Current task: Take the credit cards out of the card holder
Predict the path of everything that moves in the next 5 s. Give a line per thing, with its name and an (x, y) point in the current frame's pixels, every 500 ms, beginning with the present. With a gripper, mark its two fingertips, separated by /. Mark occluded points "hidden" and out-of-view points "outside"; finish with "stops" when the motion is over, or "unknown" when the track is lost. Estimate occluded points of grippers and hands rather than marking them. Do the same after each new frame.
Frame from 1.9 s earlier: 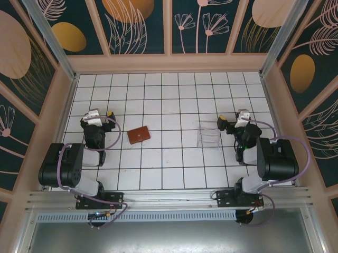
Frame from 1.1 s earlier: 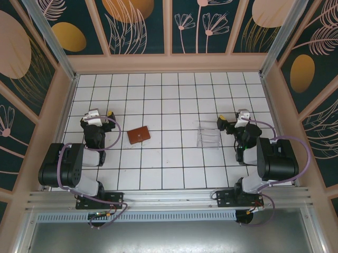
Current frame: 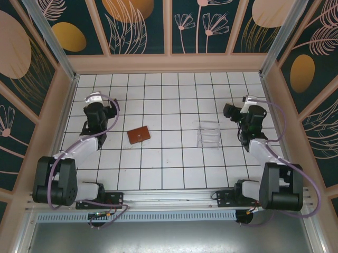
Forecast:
brown leather card holder: (138, 135) (138, 135) (138, 135) (140, 138) (142, 145) (147, 151) (155, 153) (164, 155) (167, 155) stops
clear plastic tray: (209, 134) (209, 134) (209, 134) (203, 132) (191, 124) (180, 117) (177, 117) (175, 116) stops
left gripper: (93, 102)/(115, 100) (113, 100)/(129, 110) (130, 106)/(142, 119) (136, 116)/(145, 129) (139, 128)/(147, 140) (142, 136)/(150, 147) (148, 137)/(157, 149) (154, 139)/(164, 151) (155, 137)/(165, 148) (154, 139)/(162, 148) (155, 146)/(160, 151)
right gripper: (226, 107)/(246, 101) (223, 118)/(239, 108) (218, 126)/(230, 114) (212, 125)/(221, 111) (199, 118)/(206, 104) (187, 111)/(193, 97) (185, 110)/(191, 97) (183, 110)/(189, 96) (178, 123)/(183, 108) (174, 141)/(176, 127) (172, 149)/(172, 138)

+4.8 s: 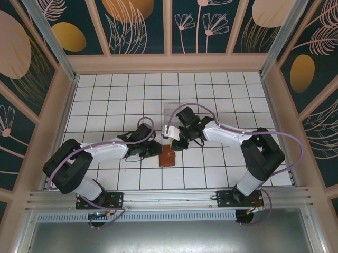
left gripper: (155, 145)/(160, 151) (156, 146)/(160, 151) (156, 147)/(160, 152) (156, 148)/(160, 152) (156, 148)/(160, 152) (156, 148)/(160, 152) (158, 147)/(161, 151) (156, 145)/(158, 149) (151, 139)/(153, 143) stops
right gripper: (172, 148)/(172, 137) (172, 151)/(171, 140) (171, 153)/(171, 144) (171, 156)/(170, 147) (171, 155)/(170, 149) (170, 155)/(168, 151) (168, 157)/(168, 150) (164, 148)/(168, 139) (168, 144)/(174, 135) (167, 150)/(171, 143) (168, 155)/(172, 149)

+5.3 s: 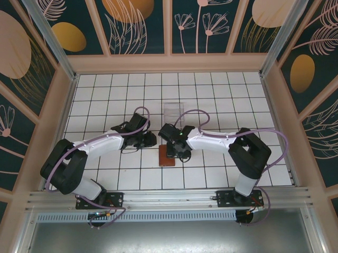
brown leather card holder: (167, 155) (167, 155) (164, 154) (164, 154) (164, 154) (164, 154) (163, 154) (161, 152) (162, 152) (154, 154) (156, 153)
left gripper: (152, 138)/(156, 143) (152, 135)/(158, 144) (157, 138)/(166, 149) (158, 136)/(167, 147) (159, 136)/(167, 147) (158, 140)/(163, 147) (156, 143)/(159, 148) (153, 144)/(155, 147) (148, 142)/(150, 145) (146, 145)/(148, 149) (151, 144)/(153, 148)
right gripper: (171, 155)/(174, 151) (172, 154)/(174, 151) (171, 151)/(172, 149) (172, 151)/(173, 149) (171, 151)/(172, 149) (171, 151)/(172, 149) (171, 151)/(173, 149) (171, 150)/(172, 148) (165, 149)/(166, 147) (158, 150)/(160, 148) (170, 148)/(171, 146)

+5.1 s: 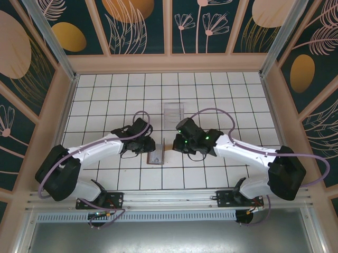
brown leather card holder: (157, 153) (163, 152) (167, 153) stops
left gripper: (152, 144)/(154, 148) (156, 141)/(158, 145) (159, 144)/(161, 147) (158, 147)/(160, 150) stops
right gripper: (173, 148)/(174, 146) (182, 150)/(183, 148) (186, 153)/(187, 151) (188, 157)/(189, 154) (186, 154)/(187, 150) (173, 147)/(174, 144) (174, 153)/(174, 150) (177, 155)/(177, 152) (174, 151)/(175, 148) (169, 148)/(169, 145) (168, 150)/(168, 146)

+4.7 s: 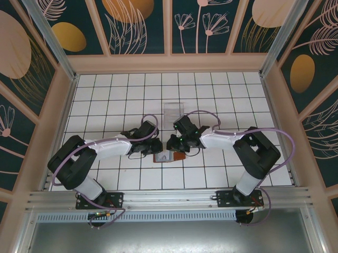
left gripper: (160, 147)/(162, 150) (157, 147)/(159, 151) (154, 147)/(156, 151) (153, 149)/(155, 152) (154, 149)/(156, 153) stops

